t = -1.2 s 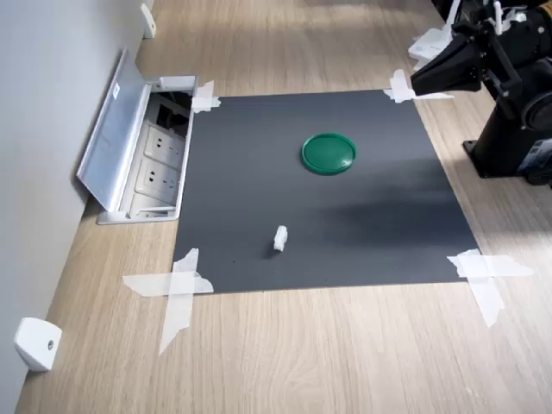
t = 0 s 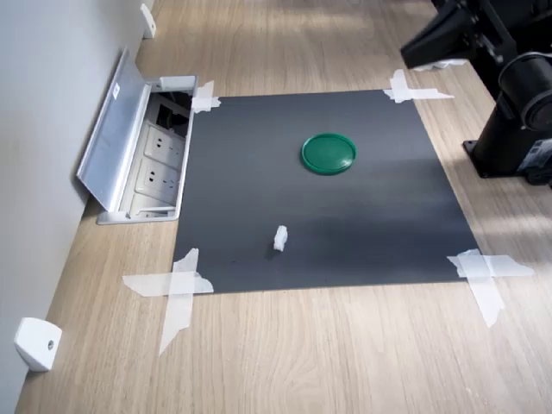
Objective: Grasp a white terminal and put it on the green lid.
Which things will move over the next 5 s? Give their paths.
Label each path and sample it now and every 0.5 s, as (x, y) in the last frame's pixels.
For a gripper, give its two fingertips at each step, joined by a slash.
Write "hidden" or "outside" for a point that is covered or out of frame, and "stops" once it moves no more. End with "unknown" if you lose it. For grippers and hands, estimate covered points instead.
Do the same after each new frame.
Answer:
white terminal: (280, 238) (280, 238) (280, 238) (280, 238) (280, 238) (280, 238) (280, 238) (280, 238) hidden hidden (287, 143)
black robot gripper: (403, 56)/(406, 63) (379, 61)/(386, 67) (338, 75)/(357, 88) (290, 111)/(330, 132) (262, 157)/(315, 177) (258, 193)/(310, 209) (254, 229)/(305, 241) (254, 239)/(302, 250) (255, 242)/(300, 253) (266, 244)/(290, 251) (277, 186)/(289, 190)

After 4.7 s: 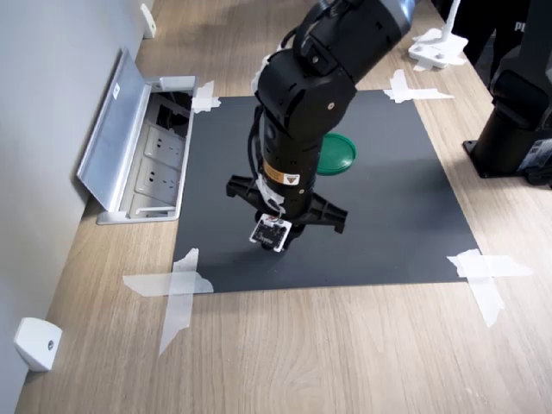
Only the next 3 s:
white terminal: hidden (287, 143) (321, 130) (333, 136) (333, 142) stops
black robot gripper: (273, 245)/(285, 248) (279, 148)/(292, 151) (314, 134)/(326, 137) (326, 141)/(336, 144) (301, 122)/(329, 139) outside (426, 2)/(430, 6)

